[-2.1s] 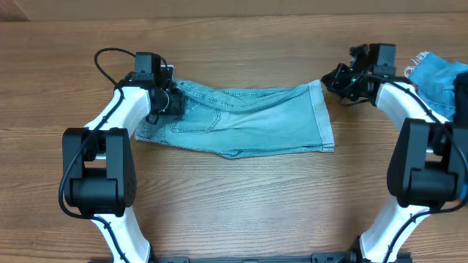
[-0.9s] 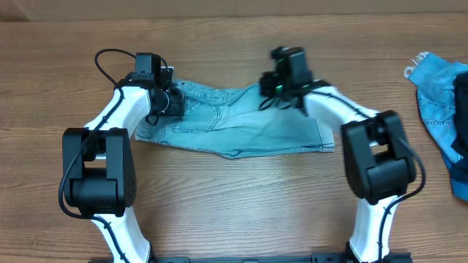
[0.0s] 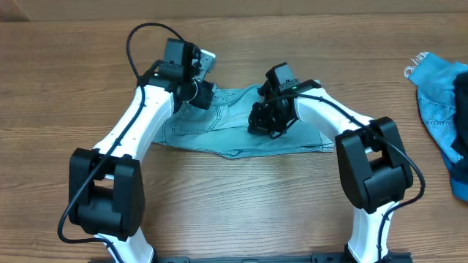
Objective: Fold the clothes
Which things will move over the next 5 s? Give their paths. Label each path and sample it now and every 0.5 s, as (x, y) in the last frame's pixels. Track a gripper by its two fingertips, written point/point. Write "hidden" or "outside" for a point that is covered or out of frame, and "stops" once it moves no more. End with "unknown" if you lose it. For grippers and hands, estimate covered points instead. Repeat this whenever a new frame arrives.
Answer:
light blue denim shorts: (240, 120) (240, 120) (224, 116) (224, 116) (224, 116) (231, 116) (241, 117) (241, 118) (241, 121) stops
robot's left gripper: (193, 86)/(213, 94) (195, 89)/(213, 96) (154, 91)/(178, 90) (137, 78)/(164, 76) (156, 130)/(180, 128) (147, 146)/(170, 142) (150, 125)/(171, 120) (172, 96)/(194, 99) (170, 96)/(193, 100) (177, 87)/(197, 91) (225, 99)/(225, 99)
robot's right gripper: (250, 131)/(250, 131) (250, 134)/(251, 134) (249, 137)/(249, 137) (267, 103)/(267, 103) (284, 104)/(284, 104) (314, 110)/(314, 110) (330, 99)/(330, 99) (294, 124)/(295, 125) (299, 152)/(299, 152) (302, 132)/(302, 132) (271, 122)/(271, 122)

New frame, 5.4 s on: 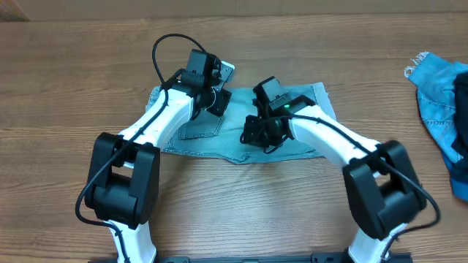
robot's left gripper: (222, 99)/(222, 99) (219, 92)/(219, 92) (205, 78)/(205, 78) (205, 80)/(205, 80) (202, 79)/(203, 79) (212, 96)/(212, 96) (208, 90)/(208, 90) (174, 68)/(180, 68) (186, 111)/(191, 111) (185, 143)/(189, 143) (170, 151)/(174, 150)
robot's right gripper: (246, 143)/(246, 143) (256, 176)/(256, 176) (235, 137)/(235, 137) (245, 161)/(245, 161) (243, 154)/(243, 154) (243, 130)/(243, 130) (250, 156)/(250, 156) (249, 148)/(250, 148) (288, 109)/(288, 109) (289, 112)/(289, 112) (313, 106)/(313, 106)

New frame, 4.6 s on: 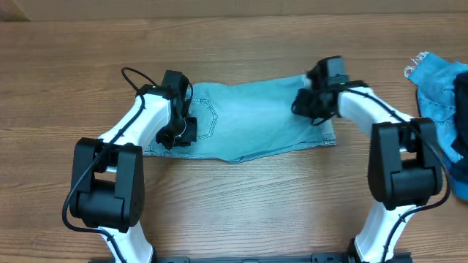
robot's left gripper: (182, 145)/(187, 145) (170, 149)/(174, 149) (168, 97)/(175, 96) (164, 105)/(169, 105) (145, 110)/(150, 109) (130, 94)/(148, 92) (122, 105)/(149, 100) (119, 116)/(161, 109) stops
robot's right gripper: (298, 109)/(298, 109) (312, 105)/(312, 105) (293, 83)/(293, 83) (297, 93)/(297, 93) (315, 91)/(315, 91) (320, 84)/(334, 89) (330, 90)/(361, 104) (337, 115)/(360, 135) (330, 122)/(350, 142) (323, 121)/(337, 138) (323, 116)/(335, 129)

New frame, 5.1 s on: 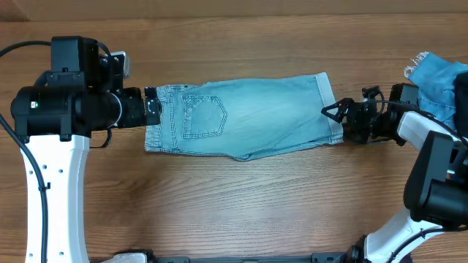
light blue denim shorts: (246, 118) (245, 118) (245, 118) (253, 118) (292, 115) (331, 104) (319, 110) (310, 113) (307, 114) (305, 114) (303, 115)
robot's right gripper: (323, 112)/(336, 127) (315, 109)/(330, 121) (323, 116)/(326, 120) (330, 119)/(331, 120) (374, 108)/(375, 109) (414, 60)/(416, 61) (359, 80)/(361, 80) (302, 95)/(304, 95) (260, 106)/(277, 103) (266, 98)/(290, 98) (318, 94)/(318, 94)

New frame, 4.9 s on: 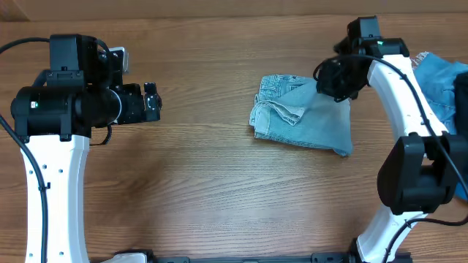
robot's left gripper: (118, 108)/(160, 102) (118, 108)/(160, 102) (118, 108)/(160, 102) (118, 108)/(160, 102) (118, 108)/(160, 102) (118, 108)/(160, 102) (118, 108)/(160, 102) (118, 109)/(160, 102) (118, 101)/(159, 94) (120, 102)/(161, 96) (189, 106)/(215, 101)
robot's right gripper: (318, 90)/(318, 91) (316, 118)/(316, 118) (281, 92)/(281, 92) (296, 107)/(296, 107) (304, 132)/(304, 132) (283, 69)/(283, 69) (264, 84)/(268, 86) (318, 63)/(339, 72) (344, 116)/(363, 131) (331, 135)/(351, 151) (344, 113)/(366, 135)

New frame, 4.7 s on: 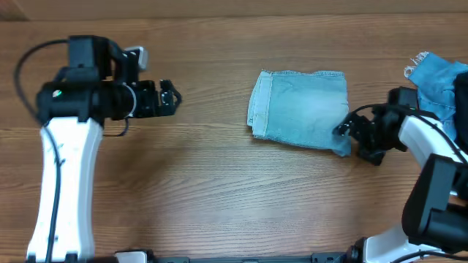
light blue denim shorts: (301, 111) (301, 111) (301, 111) (301, 111) (301, 111) (301, 111) (301, 111) (301, 111) (301, 111) (298, 113) (260, 109)
robot's left gripper: (144, 103)/(180, 98) (218, 109)/(239, 100) (238, 120)/(260, 107) (239, 120)/(264, 108) (256, 114)/(278, 101) (261, 109)/(279, 100) (245, 111)/(269, 102) (253, 112)/(277, 105) (188, 90)/(216, 83) (165, 92)/(200, 91) (164, 94)/(200, 93)
robot's right gripper: (334, 132)/(357, 153) (341, 115)/(362, 137) (343, 113)/(359, 127) (342, 108)/(364, 125) (342, 112)/(363, 129) (342, 112)/(363, 129) (342, 112)/(363, 129) (341, 115)/(361, 130) (336, 111)/(360, 126) (328, 129)/(333, 133) (255, 143)/(263, 148)

